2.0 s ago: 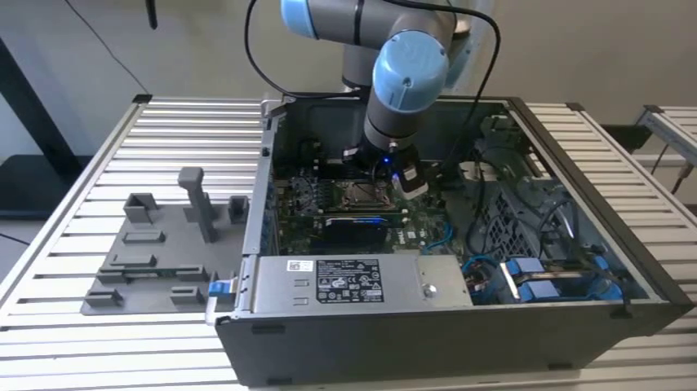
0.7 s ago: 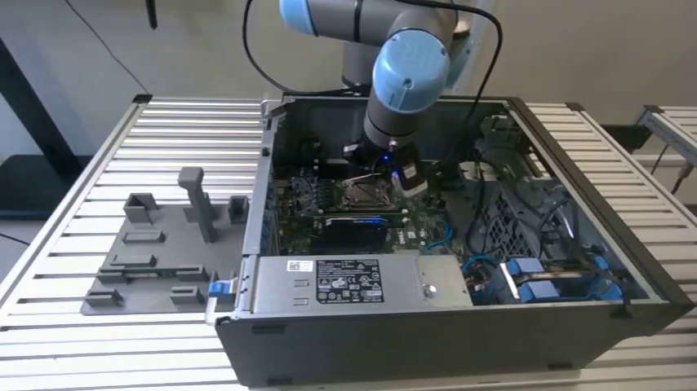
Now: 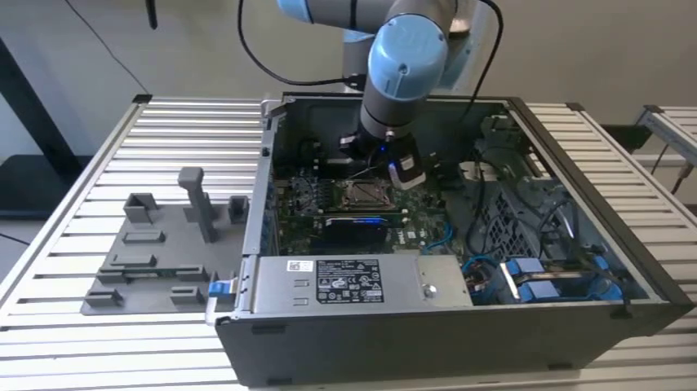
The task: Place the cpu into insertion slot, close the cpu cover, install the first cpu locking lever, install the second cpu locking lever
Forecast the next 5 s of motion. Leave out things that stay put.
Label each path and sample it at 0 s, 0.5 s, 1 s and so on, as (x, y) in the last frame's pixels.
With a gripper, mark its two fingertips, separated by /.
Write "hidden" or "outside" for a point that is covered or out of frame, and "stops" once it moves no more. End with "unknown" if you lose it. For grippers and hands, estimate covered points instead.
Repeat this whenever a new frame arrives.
gripper: (371, 167)/(371, 167) (364, 166)/(363, 166) (353, 165)/(353, 165) (345, 166)/(345, 166) (345, 170)/(344, 170) (345, 174)/(344, 174) (350, 177)/(349, 177) (356, 179)/(356, 179) (362, 179)/(362, 179) (367, 181)/(367, 181) (368, 181)/(368, 181)

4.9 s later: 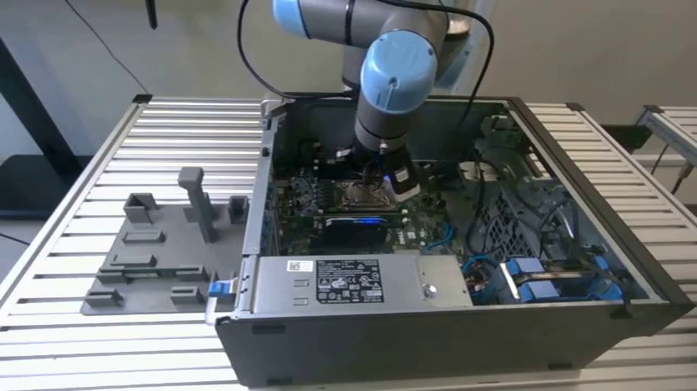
gripper: (368, 181)/(368, 181) (368, 182)/(368, 182) (368, 182)/(368, 182) (369, 177)/(369, 177) (364, 173)/(364, 173) (352, 173)/(352, 173) (347, 174)/(347, 174) (347, 175)/(347, 175) (351, 175)/(351, 175) (357, 176)/(357, 175) (362, 176)/(362, 176)

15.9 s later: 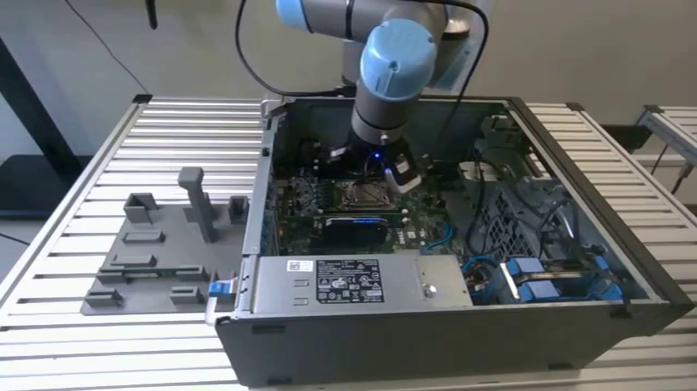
gripper: (361, 180)/(361, 180) (362, 180)/(362, 180) (360, 177)/(360, 177) (349, 174)/(349, 174) stops

